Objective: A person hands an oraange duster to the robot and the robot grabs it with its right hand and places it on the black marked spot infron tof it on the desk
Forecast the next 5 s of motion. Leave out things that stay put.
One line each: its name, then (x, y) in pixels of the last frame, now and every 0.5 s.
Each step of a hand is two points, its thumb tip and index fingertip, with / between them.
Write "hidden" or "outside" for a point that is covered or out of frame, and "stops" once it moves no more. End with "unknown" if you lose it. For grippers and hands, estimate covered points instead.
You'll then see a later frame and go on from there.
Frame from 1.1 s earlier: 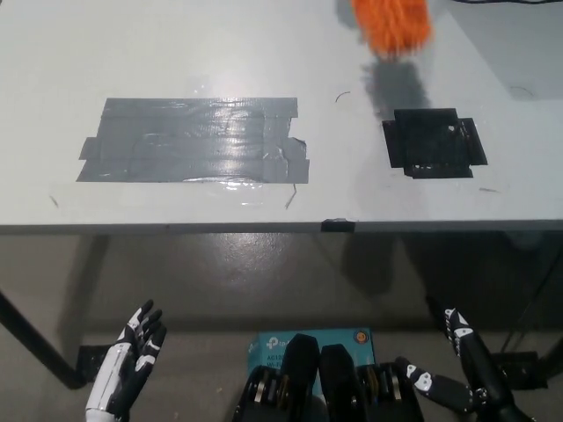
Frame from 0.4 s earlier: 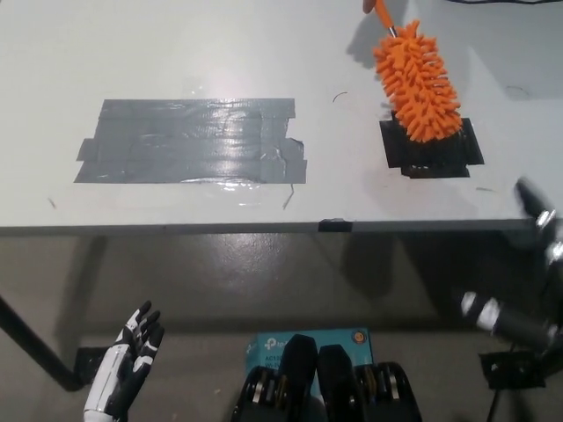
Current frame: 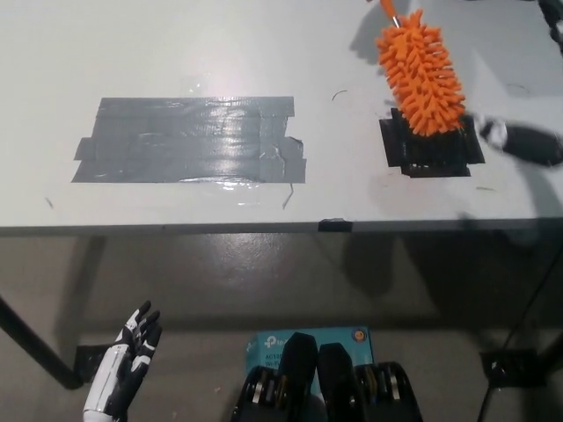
orange duster: (417, 64) (438, 60) (448, 69) (449, 83) (440, 38) (458, 17) (461, 42) (442, 98) (424, 143) stops
left robot hand: (159, 326)/(148, 302) (157, 323)/(147, 299) (155, 325)/(143, 299) (147, 321)/(139, 298) (142, 320)/(134, 297) (139, 316)/(131, 293) (140, 312)/(128, 286) (144, 309)/(126, 279) (143, 304)/(124, 272) (141, 288)/(125, 258) (132, 272)/(131, 248)
right robot hand: (471, 122)/(537, 0) (431, 72)/(485, 0) (408, 93)/(454, 24) (433, 103)/(449, 47) (424, 62)/(442, 4) (435, 22)/(458, 0) (439, 46)/(461, 23) (421, 107)/(440, 53) (390, 108)/(411, 44) (409, 54)/(456, 0) (429, 93)/(480, 24)
human hand: (384, 0)/(369, 0) outside (409, 0)/(397, 4) (408, 6)/(397, 20) outside outside outside outside outside outside outside

